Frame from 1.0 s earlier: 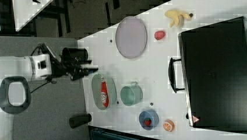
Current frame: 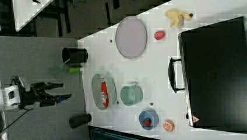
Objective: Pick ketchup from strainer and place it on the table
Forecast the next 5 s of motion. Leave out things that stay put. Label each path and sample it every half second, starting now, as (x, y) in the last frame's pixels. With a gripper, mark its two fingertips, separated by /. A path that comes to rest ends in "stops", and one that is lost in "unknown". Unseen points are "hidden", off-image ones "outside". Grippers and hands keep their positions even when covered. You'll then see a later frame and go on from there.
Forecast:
red ketchup bottle: (104, 94) (104, 94) (104, 94) (104, 94) (104, 93) (103, 93) (103, 92) (94, 92) (80, 88) (78, 77) (98, 59)
robot gripper: (71, 95)/(63, 85) (73, 102)/(65, 96) (81, 105)/(74, 103) (99, 102)/(93, 102) (104, 101)/(99, 100) (106, 100)/(100, 99) (107, 98)/(102, 98) (100, 99)/(94, 98) (87, 96)/(80, 94) (85, 86)/(78, 84) (105, 70)/(97, 67)

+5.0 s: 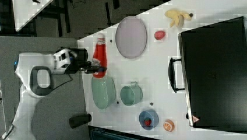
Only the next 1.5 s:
red ketchup bottle: (100, 58) (126, 56) (139, 66) (148, 74)
robot gripper: (106, 69)/(99, 65) (132, 69)/(125, 64) (144, 77)/(137, 73) (153, 83)/(146, 79)

